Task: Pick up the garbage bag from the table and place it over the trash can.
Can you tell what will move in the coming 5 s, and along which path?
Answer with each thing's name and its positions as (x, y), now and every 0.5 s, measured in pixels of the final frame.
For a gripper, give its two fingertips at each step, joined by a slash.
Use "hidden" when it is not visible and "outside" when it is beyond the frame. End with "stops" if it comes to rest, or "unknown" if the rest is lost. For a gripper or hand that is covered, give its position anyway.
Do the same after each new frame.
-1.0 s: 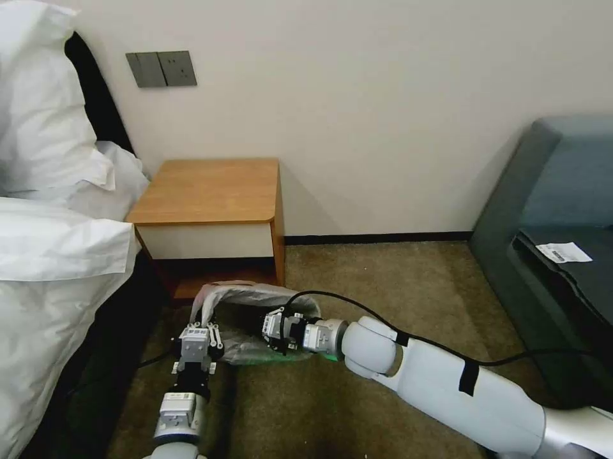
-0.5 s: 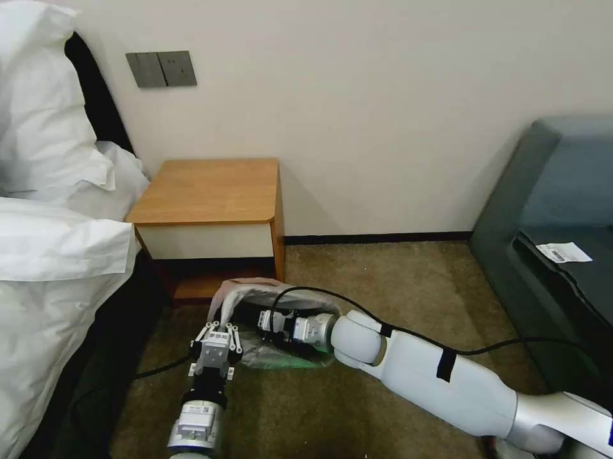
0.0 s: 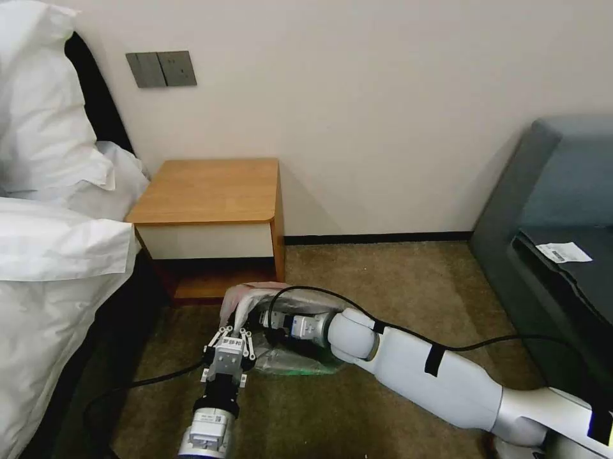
translucent garbage bag: (284, 329) (269, 320) (265, 318) (282, 339) (288, 352) (292, 355) (291, 352) (287, 345) stops
green trash can: (285, 333) (271, 325) (267, 322) (282, 341) (288, 355) (292, 358) (291, 355) (288, 349) stops
robot's left gripper: (242, 302)/(246, 303) (223, 297)/(226, 297) (215, 300)/(218, 300) (231, 325)/(234, 325) (239, 341)/(242, 341) (242, 339)/(245, 339) (240, 338)/(249, 336) (229, 332)/(259, 327) (217, 309)/(257, 307) (206, 286)/(247, 284) (204, 284)/(244, 280)
robot's right gripper: (249, 313)/(249, 313) (248, 308)/(248, 308) (267, 303)/(267, 303) (298, 254)/(283, 268) (320, 261)/(279, 283) (327, 260)/(281, 280) (329, 260)/(284, 280) (341, 254)/(297, 273) (357, 257)/(314, 272) (376, 273)/(336, 280) (376, 274)/(337, 282)

